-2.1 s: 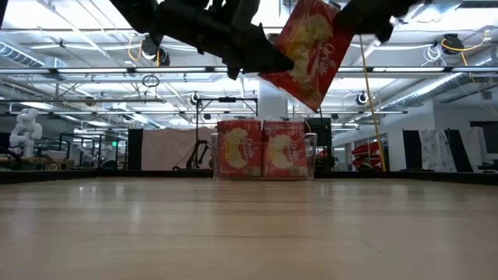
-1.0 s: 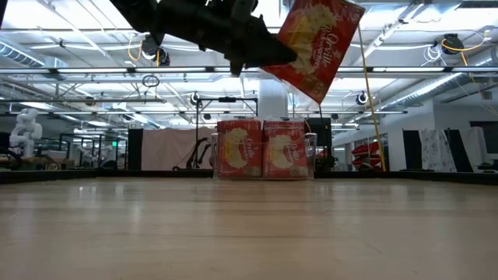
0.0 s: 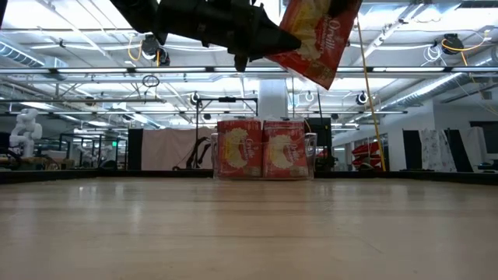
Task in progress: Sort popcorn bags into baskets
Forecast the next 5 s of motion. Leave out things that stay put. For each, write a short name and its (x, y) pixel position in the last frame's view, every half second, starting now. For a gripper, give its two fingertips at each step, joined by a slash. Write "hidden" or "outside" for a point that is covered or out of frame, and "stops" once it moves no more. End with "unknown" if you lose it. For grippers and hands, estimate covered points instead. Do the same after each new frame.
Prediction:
red popcorn bag: (315, 30) (312, 36) (301, 49) (289, 73) (285, 104) (287, 126) (291, 142) (290, 145) (287, 145) (287, 150) (288, 152)
robot's left gripper: (299, 45)/(300, 42) (290, 62)/(298, 50) (236, 88)/(246, 80) (236, 84)/(243, 79) (230, 101)/(236, 96) (229, 103)/(235, 99) stops
robot's right gripper: (330, 21)/(328, 23) (325, 24)/(324, 25) (315, 42)/(314, 43) (296, 56)/(296, 56) (293, 97)/(293, 97) (300, 117)/(300, 117) (300, 133)/(300, 134) (297, 136)/(296, 136) (292, 135)/(292, 135) (293, 134)/(292, 131) (289, 113)/(289, 109)

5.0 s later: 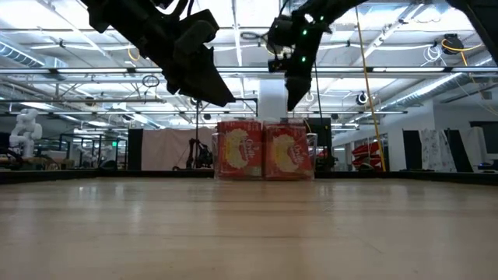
robot's left gripper: (227, 104)/(232, 100) (226, 102)/(233, 98) (228, 44)/(229, 43) (224, 37)/(224, 36) (215, 65)/(216, 64) (191, 86)/(191, 86) (172, 94)/(172, 93) stops
robot's right gripper: (289, 113)/(289, 109) (294, 73)/(295, 75) (305, 36)/(304, 38) (322, 42)/(322, 42) (334, 60)/(334, 60) (349, 87)/(349, 87) (349, 92)/(349, 92) (361, 94)/(361, 94) (376, 89)/(376, 89) (393, 72)/(393, 72) (405, 52)/(405, 52)

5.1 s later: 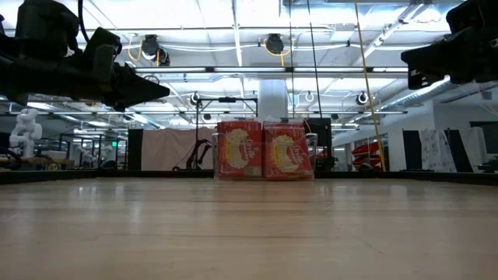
robot's left gripper: (171, 92)/(171, 91) (167, 93)/(167, 93) (160, 68)/(160, 68) (142, 77)/(142, 77) (125, 77)/(125, 77) (119, 63)/(118, 63) (119, 64)/(117, 62) stops

